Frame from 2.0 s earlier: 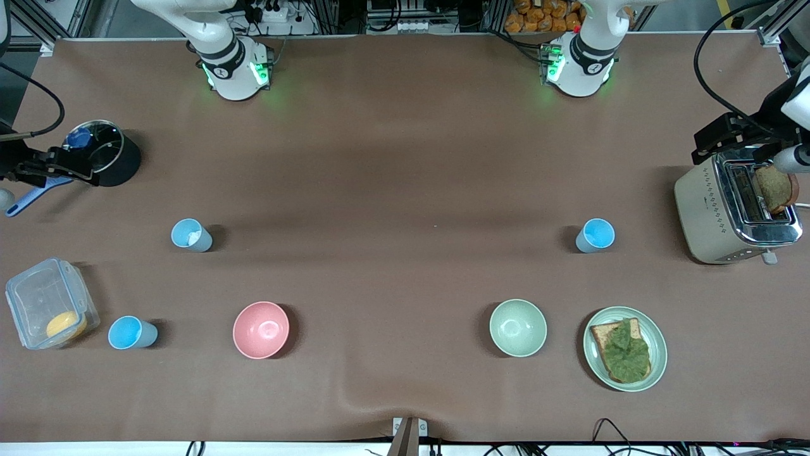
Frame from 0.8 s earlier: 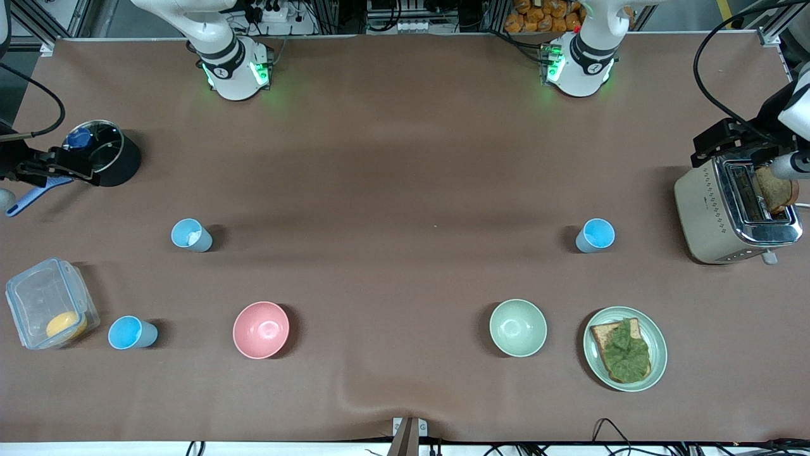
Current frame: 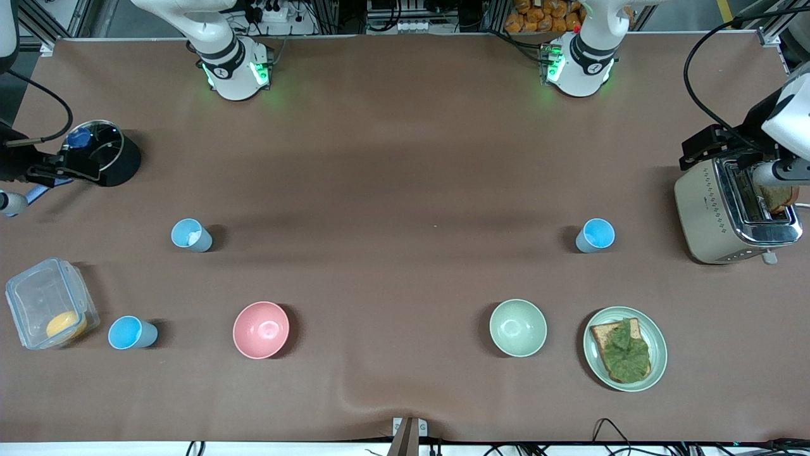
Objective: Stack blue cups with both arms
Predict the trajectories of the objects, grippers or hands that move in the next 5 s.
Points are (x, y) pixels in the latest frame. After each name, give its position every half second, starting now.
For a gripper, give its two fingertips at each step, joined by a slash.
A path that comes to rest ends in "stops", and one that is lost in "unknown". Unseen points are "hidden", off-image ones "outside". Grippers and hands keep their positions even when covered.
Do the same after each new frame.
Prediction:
pale blue cup: (191, 236) (191, 236) (191, 236) (191, 236) (194, 236) (194, 236) (195, 236) (215, 233) (288, 227) (355, 225) (376, 223)
bright blue cup: (595, 236) (595, 236) (595, 236) (595, 236) (595, 236) (595, 236) (595, 236) (595, 236) (597, 235) (624, 227) (632, 225)
robot's left gripper: (683, 167)/(736, 166) (691, 159)/(744, 158) (665, 182)/(713, 181) (625, 201)/(668, 201) (612, 218)/(651, 218) (607, 233)/(643, 232) (594, 241)/(628, 240) (597, 238)/(617, 238) (611, 238)/(613, 238) (643, 230)/(644, 230) (651, 226)/(652, 226)
robot's right gripper: (56, 183)/(104, 181) (88, 191)/(134, 187) (130, 217)/(172, 212) (164, 230)/(201, 225) (181, 233)/(216, 228) (188, 232)/(218, 228) (202, 229)/(209, 228) (216, 228)/(217, 228) (299, 214)/(300, 214) (370, 213)/(371, 213) (386, 217)/(387, 217)

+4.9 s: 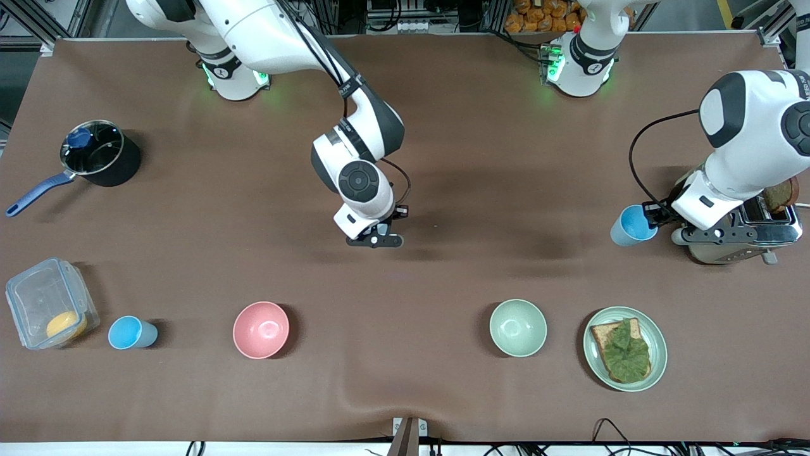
bright blue cup: (632, 225) (632, 225) (635, 223) (630, 220) (622, 219) (608, 217) (519, 208) (429, 201) (379, 207) (374, 212) (373, 217)
robot's left gripper: (651, 226)/(652, 226) (651, 226)/(652, 226) (655, 224)/(656, 224) (653, 222)/(654, 222) (640, 221)/(641, 221) (636, 221)/(637, 221) (568, 215)/(569, 215) (435, 194)/(436, 194) (389, 198)/(389, 198) (387, 204)/(388, 203) (383, 222)/(397, 217)
robot's right gripper: (385, 217)/(386, 217) (387, 218)/(401, 218) (356, 221)/(393, 222) (267, 216)/(307, 219) (179, 213)/(223, 215) (87, 190)/(134, 193) (58, 175)/(108, 179) (47, 180)/(96, 186) stops

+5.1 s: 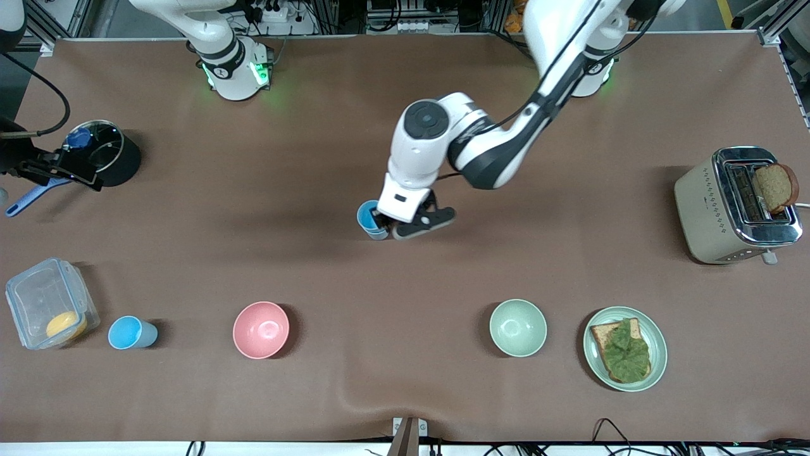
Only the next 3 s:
robot's left gripper: (387, 230)/(405, 223) (497, 245)/(539, 228) (604, 224)/(653, 212) (643, 196)/(693, 190) (673, 183)/(724, 180) (683, 178)/(734, 176) (687, 176)/(739, 174)

